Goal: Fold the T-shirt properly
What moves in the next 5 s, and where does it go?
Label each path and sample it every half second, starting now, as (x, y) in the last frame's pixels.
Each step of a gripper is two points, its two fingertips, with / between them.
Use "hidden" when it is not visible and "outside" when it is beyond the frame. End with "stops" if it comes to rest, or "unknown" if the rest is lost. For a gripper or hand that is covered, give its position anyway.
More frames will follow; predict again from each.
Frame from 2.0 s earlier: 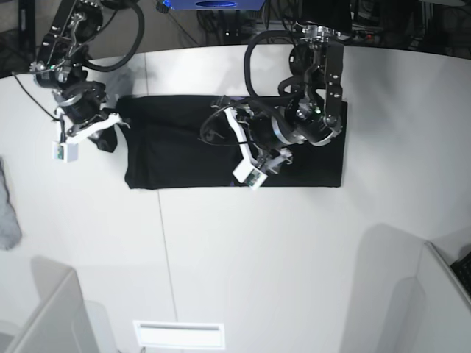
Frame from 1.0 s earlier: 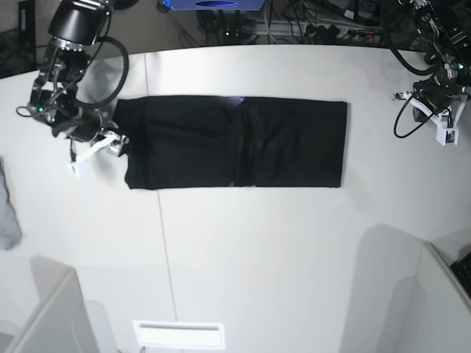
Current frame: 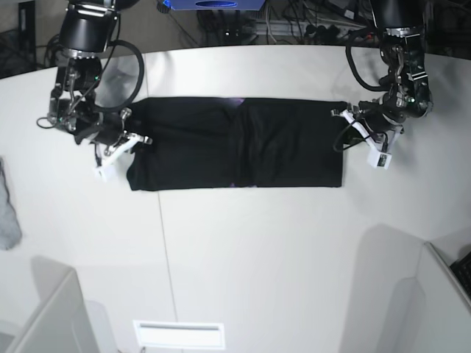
black T-shirt: (235, 143) (245, 145) (255, 146) (269, 146) (281, 146) (284, 148) stops
robot's left gripper: (342, 139)/(342, 139) (322, 147)/(322, 147) (328, 150)/(328, 150) (337, 143)/(337, 143) (343, 138)/(343, 138) (342, 135)/(342, 135) (338, 131)/(338, 131) (362, 123)/(362, 122) (426, 107)/(426, 107) (443, 104)/(443, 104) (394, 116)/(394, 116)
robot's right gripper: (151, 153)/(149, 152) (170, 168)/(168, 168) (216, 171)/(213, 171) (270, 160)/(267, 160) (286, 158)/(283, 158) (298, 164)/(295, 164) (308, 164)/(305, 165) (308, 161)/(305, 161) (340, 154)/(317, 161) (396, 121)/(377, 139) (233, 190)/(233, 190)

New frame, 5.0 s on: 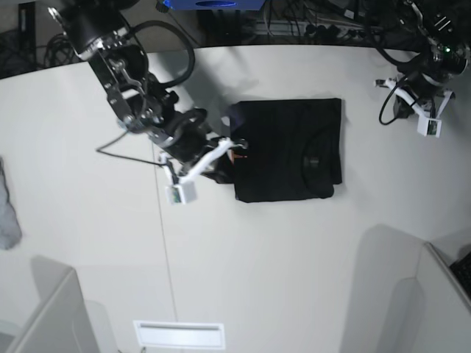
black T-shirt: (286, 149) (286, 149) (286, 149) (277, 140) (264, 134) (233, 134) (206, 132) (205, 142) (206, 151) stops
robot's left gripper: (394, 116)/(394, 116) (369, 153)/(333, 147) (331, 159)/(301, 157) (306, 150)/(300, 148) (280, 157)/(277, 151) (234, 161)/(232, 154) (204, 163)/(204, 156) (206, 173)/(207, 166) (203, 182)/(204, 170) (182, 260)/(175, 215) (296, 218)/(296, 218)
robot's right gripper: (233, 190)/(233, 190) (176, 137)/(175, 137) (178, 134)/(178, 134) (148, 133)/(148, 133) (124, 123)/(124, 123) (131, 114)/(131, 113) (131, 110)/(131, 110) (113, 100)/(112, 99) (113, 112)/(113, 112) (112, 112)/(111, 112) (94, 126)/(94, 126)

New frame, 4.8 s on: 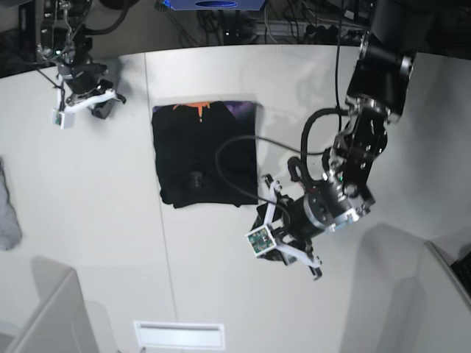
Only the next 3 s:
robot's left gripper: (257, 256)/(248, 238) (328, 174)/(328, 174) (313, 100)/(312, 100) (280, 39)/(280, 38) outside outside (295, 8)/(294, 8)
robot's right gripper: (102, 121)/(102, 120) (94, 131)/(94, 131) (95, 102)/(95, 102) (101, 48)/(100, 48) outside outside outside

